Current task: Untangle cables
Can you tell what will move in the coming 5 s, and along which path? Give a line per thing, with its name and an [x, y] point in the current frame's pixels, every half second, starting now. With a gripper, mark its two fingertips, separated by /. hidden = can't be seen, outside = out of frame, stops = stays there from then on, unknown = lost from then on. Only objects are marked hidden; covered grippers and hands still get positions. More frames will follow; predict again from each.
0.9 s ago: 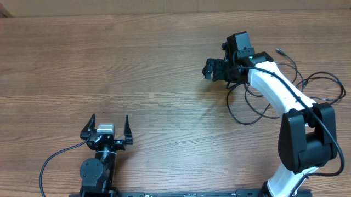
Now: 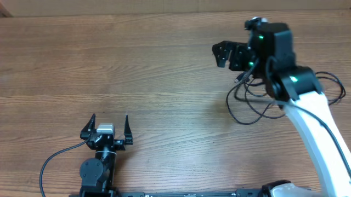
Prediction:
robot's right gripper: [216, 49]/[243, 50] [243, 59]/[274, 54] [251, 85]/[283, 79] [249, 111]/[279, 109] [252, 116]/[283, 113] [254, 129]/[284, 125] [250, 139]/[279, 139] [245, 148]/[270, 151] [241, 144]/[265, 145] [249, 127]/[278, 115] [248, 117]/[279, 103]

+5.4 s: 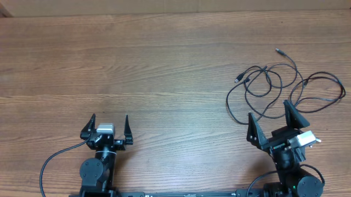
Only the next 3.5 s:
robot's right gripper: [253, 112]/[285, 101] [246, 113]/[274, 108] stops

